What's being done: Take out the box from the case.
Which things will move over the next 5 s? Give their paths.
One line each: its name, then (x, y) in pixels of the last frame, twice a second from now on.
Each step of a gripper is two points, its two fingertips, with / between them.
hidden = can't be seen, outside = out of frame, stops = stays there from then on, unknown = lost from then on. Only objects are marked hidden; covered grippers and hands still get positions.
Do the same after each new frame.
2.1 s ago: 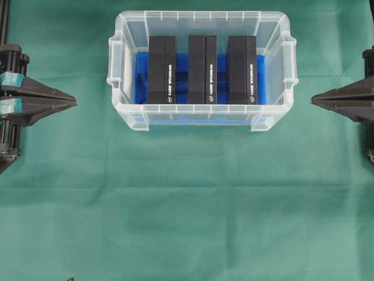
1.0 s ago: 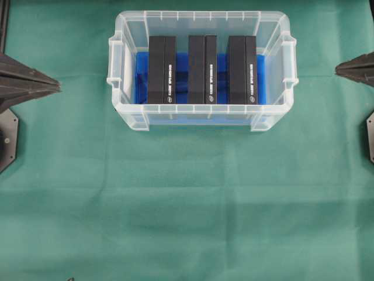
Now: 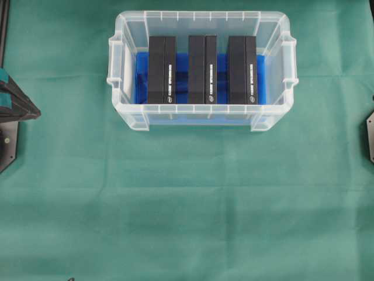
robot's left gripper: (36, 112)/(36, 112) (24, 111)/(24, 112) (12, 116)/(13, 116) (12, 86)/(12, 86) (9, 53)/(10, 54) (4, 53)/(15, 54) outside/(32, 58) stops
robot's right gripper: outside outside outside outside outside (371, 54)/(373, 54) (344, 50)/outside (343, 49)/outside (344, 48)/outside (303, 44)/(350, 44) (231, 46)/(277, 43)

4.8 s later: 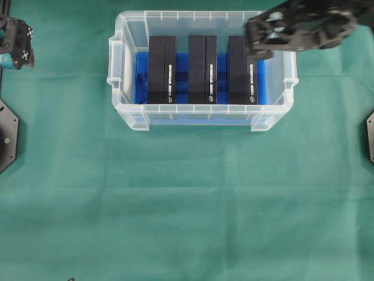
robot's right gripper: (256, 43)/(302, 41) (199, 49)/(243, 47) (178, 49)/(223, 47) (181, 50)/(226, 47) (181, 49)/(226, 47) (180, 49)/(225, 46) (180, 50)/(224, 49) (182, 58)/(224, 57) (183, 63)/(224, 62) (182, 66)/(222, 65) (183, 68)/(222, 68)

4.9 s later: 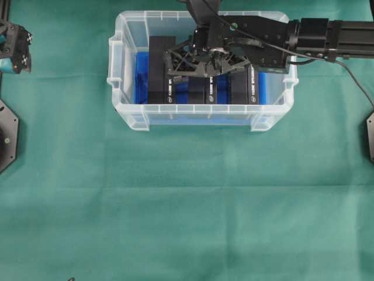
black box: (202, 76) (204, 76) (203, 76) (203, 73) (204, 62) (206, 49) (208, 42) (209, 42) (208, 40) (210, 40) (211, 46)
robot's right gripper: (183, 69)/(222, 68) (188, 68)/(217, 70) (189, 68)/(217, 71) (186, 63)/(215, 67) (189, 47)/(221, 51) (188, 31)/(223, 35) (190, 21)/(226, 26) stops

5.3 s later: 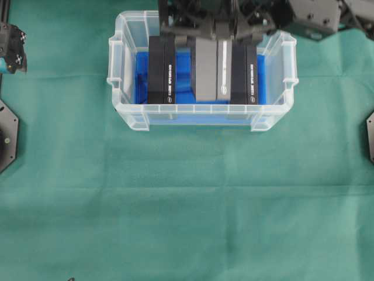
black box: (212, 54) (215, 104) (218, 154) (223, 189) (225, 196) (222, 197) (215, 197) (210, 197) (208, 196) (206, 195) (203, 186)
robot's right gripper: (191, 34)/(229, 38) (189, 81)/(228, 83) (195, 135)/(235, 137) (206, 184)/(246, 186) (206, 183)/(246, 186) (198, 187)/(237, 189) (199, 188)/(234, 189) (197, 192)/(229, 194) (193, 189)/(224, 190) (193, 191)/(223, 191) (189, 183)/(230, 182)

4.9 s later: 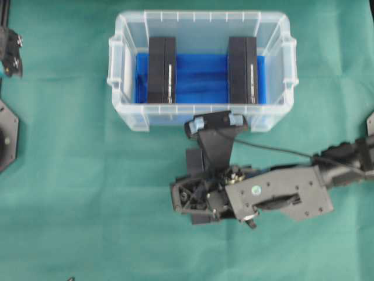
robot's left gripper: outside/(19, 66) outside/(20, 66) outside/(20, 66) outside/(20, 66) outside/(20, 66) outside/(20, 66) outside/(28, 64) stops
robot's right gripper: (187, 185)/(229, 184) (187, 180)/(228, 179) (184, 174)/(229, 171) (186, 165)/(233, 163) (192, 167)/(239, 163) (257, 175)/(305, 171) (324, 163)/(371, 160) (332, 149)/outside (336, 89)/outside (335, 51)/outside (335, 51)/outside

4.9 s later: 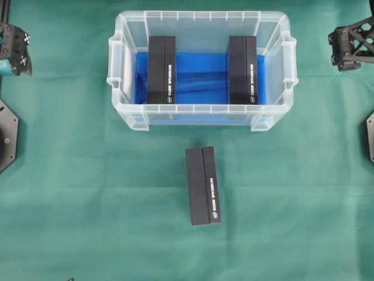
robot's left gripper: outside/(30, 65) outside/(45, 64) (56, 55)/(101, 59) (114, 53)/(159, 59) (138, 52)/(183, 58) (137, 50)/(182, 56) (137, 47)/(181, 54) (136, 48)/(180, 54) (135, 49)/(179, 55) (134, 50)/(177, 55) (138, 53)/(178, 58)

